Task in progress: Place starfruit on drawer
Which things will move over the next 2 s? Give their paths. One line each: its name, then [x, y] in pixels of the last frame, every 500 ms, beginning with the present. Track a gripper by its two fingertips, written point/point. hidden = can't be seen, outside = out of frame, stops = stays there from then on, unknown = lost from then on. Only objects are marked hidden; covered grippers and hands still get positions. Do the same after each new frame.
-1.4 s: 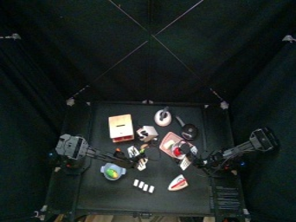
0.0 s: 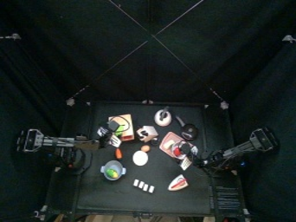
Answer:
green starfruit: [119, 131] [120, 128] [122, 125] stops
left gripper: [122, 135]/[116, 130] [123, 132]/[118, 127] [124, 128]/[120, 124] [126, 128]/[117, 121] [123, 128]/[115, 119]

